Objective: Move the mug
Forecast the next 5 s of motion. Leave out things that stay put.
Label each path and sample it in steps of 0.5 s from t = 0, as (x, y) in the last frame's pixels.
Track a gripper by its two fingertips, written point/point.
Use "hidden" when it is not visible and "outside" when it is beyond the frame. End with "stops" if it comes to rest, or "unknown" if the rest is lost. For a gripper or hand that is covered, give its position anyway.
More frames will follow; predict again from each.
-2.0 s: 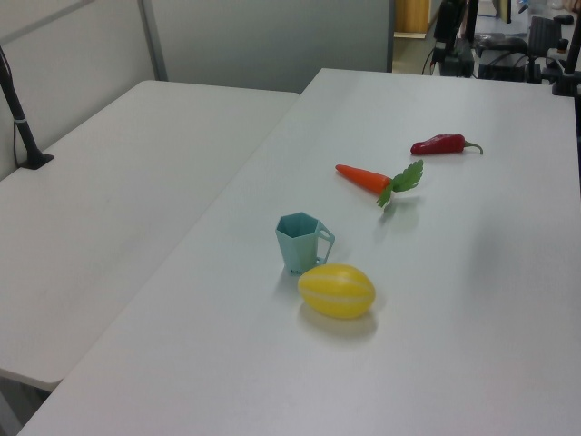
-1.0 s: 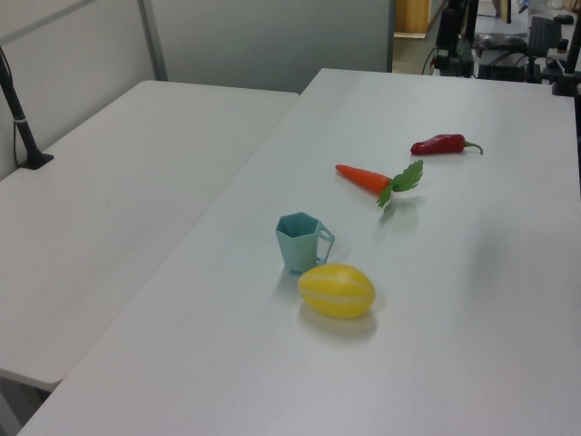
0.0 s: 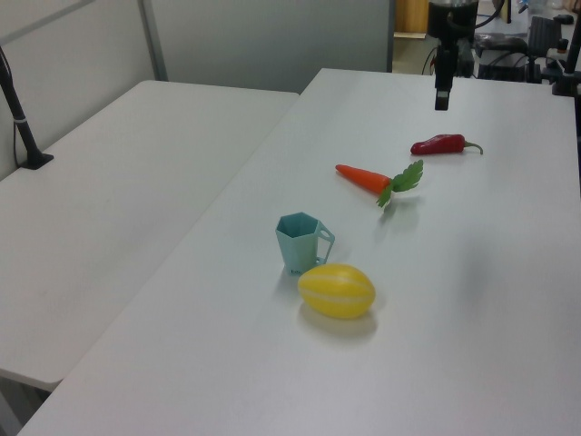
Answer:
teal hexagonal mug: (302, 243) (302, 243) (302, 243) (302, 243) (302, 243) (302, 243) (302, 243) (302, 243) (298, 240) (291, 223) (304, 172)
gripper: (444, 92)/(440, 108) (420, 111)/(418, 130) (379, 148)/(373, 167) (352, 179)/(346, 198) (337, 209)/(332, 226) (330, 227)/(325, 244) (328, 237)/(325, 254) (327, 247)/(325, 258) (326, 248)/(325, 255) (318, 231)/(317, 238) (332, 178)/(331, 185)

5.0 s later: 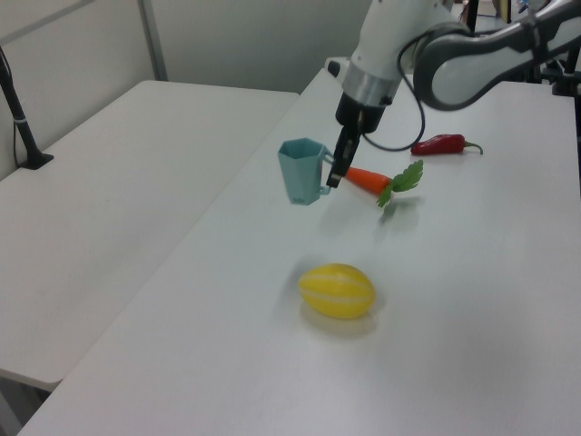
teal hexagonal mug: (304, 171) (355, 141) (413, 129) (438, 157) (439, 182) (429, 189) stops
gripper: (334, 177)/(332, 183) (386, 142)/(385, 148) (443, 119)/(444, 123) (470, 149)/(472, 153) (467, 179)/(468, 184) (453, 191)/(453, 197) (449, 194)/(448, 201) (455, 193)/(452, 211) (458, 148)/(456, 166) (466, 82)/(455, 96) (453, 57)/(439, 70)

